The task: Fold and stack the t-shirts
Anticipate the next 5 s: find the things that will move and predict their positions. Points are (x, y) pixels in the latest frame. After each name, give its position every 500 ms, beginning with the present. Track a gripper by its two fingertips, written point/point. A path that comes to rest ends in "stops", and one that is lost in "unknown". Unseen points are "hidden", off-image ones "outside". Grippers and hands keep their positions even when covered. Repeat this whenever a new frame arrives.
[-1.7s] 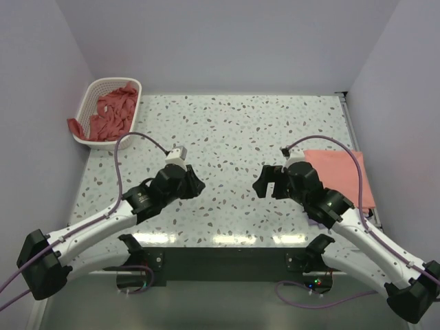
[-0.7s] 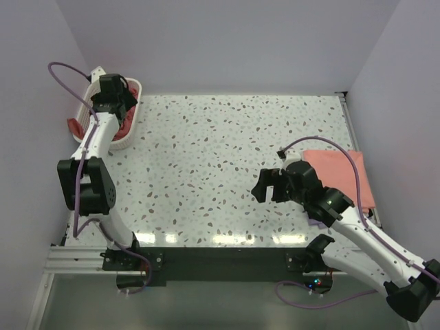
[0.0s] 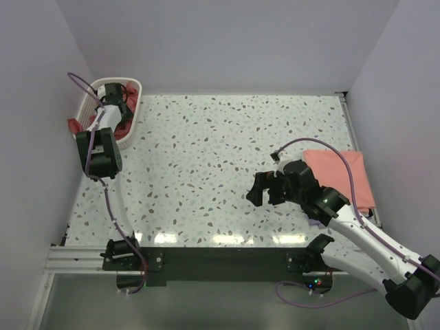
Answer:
red t-shirt: (110, 117) (110, 115) (114, 76) (162, 118) (198, 162) (208, 170) (208, 171) (208, 171) (207, 170) (204, 168) (200, 167)
robot's left gripper: (113, 126)/(125, 118) (118, 116)/(118, 116) (95, 47)/(95, 47) (123, 32)/(124, 32) (179, 162)/(188, 157) (166, 187)/(173, 182) (156, 197)/(162, 190) (153, 197)/(160, 191) (157, 190)/(157, 190) (140, 177)/(141, 176) (130, 172)/(131, 171)
robot's right gripper: (247, 196)/(266, 191) (246, 196)/(265, 191) (246, 196)/(265, 191) (247, 195)/(266, 190) (247, 199)/(267, 197) (250, 202)/(270, 205) (253, 205)/(273, 208) (254, 210)/(274, 214) (256, 212)/(268, 215) (269, 194)/(269, 194) (275, 177)/(287, 182)

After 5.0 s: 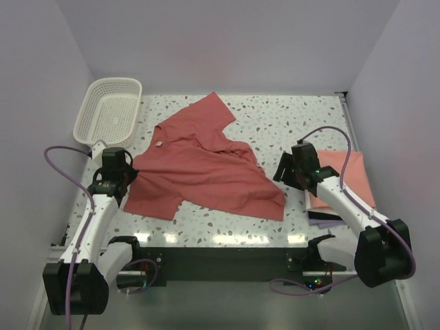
red t-shirt: (200, 167) (200, 168) (199, 168) (199, 168) (199, 165) (189, 155) (184, 150) (201, 151) (208, 94) (211, 102) (216, 146)
robot's left gripper: (130, 172)/(131, 171) (135, 174)/(135, 173) (136, 174)/(137, 174) (137, 174)/(137, 174) (136, 172)/(137, 172) (108, 119)/(108, 118) (73, 82)/(73, 81) (123, 57)/(123, 56) (102, 9)/(102, 8) (136, 115)/(136, 115) (145, 178)/(145, 178)
robot's right gripper: (275, 177)/(288, 182) (276, 205)/(289, 210) (270, 223)/(282, 228) (269, 218)/(274, 221) (277, 213)/(277, 213) (292, 158)/(292, 158) (324, 121)/(324, 121) (293, 76)/(293, 76) (315, 31)/(315, 31) (289, 140)/(289, 140) (284, 193)/(284, 193)

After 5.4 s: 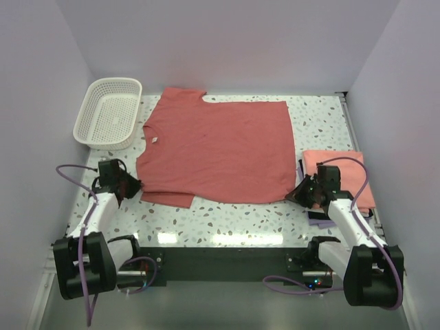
red t-shirt: (215, 149) (215, 149) (215, 149) (215, 149) (215, 149) (215, 150) (218, 154) (218, 158) (217, 160) stops
robot's left gripper: (142, 185)/(142, 185) (136, 184)/(146, 172) (131, 177)/(142, 164) (126, 166)/(138, 154) (125, 165)/(137, 154) (125, 165)/(137, 154) (134, 181)/(145, 170) (138, 190)/(147, 179) (136, 196)/(145, 184) (147, 203)/(155, 193) (148, 206)/(153, 199)
robot's right gripper: (287, 197)/(287, 197) (280, 189)/(289, 194) (225, 198)/(235, 196) (182, 213)/(190, 208) (173, 209)/(181, 203) (181, 206)/(181, 206) (194, 220)/(194, 220) (196, 223)/(196, 223) (198, 226)/(198, 226) (203, 221)/(203, 221) (207, 220)/(207, 219)

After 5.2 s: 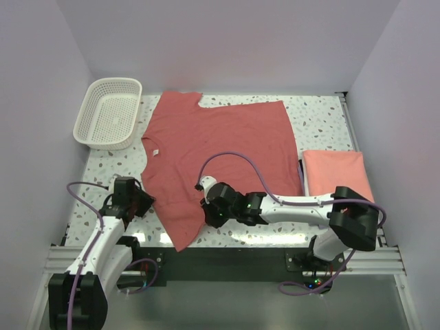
red t-shirt: (217, 162) (217, 162) (215, 163) (211, 163) (208, 164) (208, 164) (208, 164) (208, 162) (208, 159) (208, 155) (209, 148)
robot's left gripper: (150, 205)/(154, 199) (154, 205)/(155, 203) (151, 200)/(151, 200) (140, 201)/(140, 201) (135, 199)/(135, 199) (137, 197)/(137, 197) (138, 196)/(138, 196) (138, 194)/(138, 194) (141, 192)/(141, 192) (145, 168)/(145, 168) (147, 153)/(147, 153)
robot's right gripper: (206, 221)/(206, 220) (206, 218)/(207, 218) (206, 221)/(211, 218) (246, 199)/(254, 199) (282, 203)/(294, 208) (287, 212)/(296, 217) (289, 210)/(297, 214) (293, 207)/(293, 207) (297, 197)/(297, 197) (287, 173)/(287, 173) (285, 161)/(285, 161)

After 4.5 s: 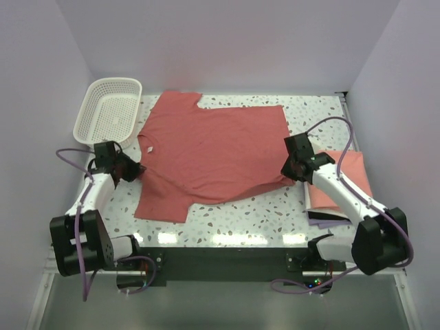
red t-shirt: (208, 155) (209, 148) (210, 143) (210, 141) stops
robot's left gripper: (145, 168)/(145, 168) (147, 153)/(147, 153) (149, 148)/(149, 148) (149, 142)/(149, 142) (148, 143)/(148, 143) (148, 145)/(148, 145) (148, 142)/(149, 142) (143, 142)/(151, 132) (143, 193)/(150, 185) (143, 191)/(150, 183) (148, 185)/(149, 185)
robot's right gripper: (287, 173)/(287, 173) (285, 161)/(285, 161) (293, 155)/(293, 155) (293, 149)/(293, 149) (292, 146)/(293, 146) (291, 143)/(291, 144) (289, 144)/(291, 146) (282, 139)/(293, 147) (266, 156)/(278, 162) (263, 159)/(276, 164) (264, 159)/(276, 164)

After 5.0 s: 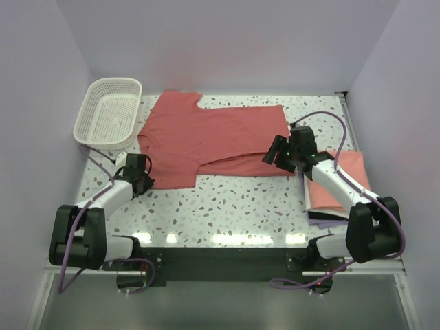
red t-shirt: (210, 140) (211, 138) (212, 138) (212, 138) (212, 138) (212, 138) (212, 138) (211, 139) (207, 148) (205, 159) (205, 162)
robot's left gripper: (147, 186)/(149, 185) (155, 161)/(155, 161) (165, 124)/(165, 124) (170, 109)/(170, 109) (170, 105)/(170, 105) (164, 109)/(169, 103) (156, 138)/(162, 131) (151, 161)/(154, 158) (143, 177)/(145, 175) (132, 196)/(134, 193) (144, 177)/(145, 175)
robot's right gripper: (264, 159)/(276, 164) (264, 159)/(276, 164) (264, 159)/(276, 163) (264, 155)/(276, 160) (264, 155)/(276, 160) (266, 155)/(278, 160) (264, 154)/(276, 159) (263, 158)/(274, 164) (266, 168)/(276, 175) (269, 190)/(280, 198) (239, 159)/(248, 160)

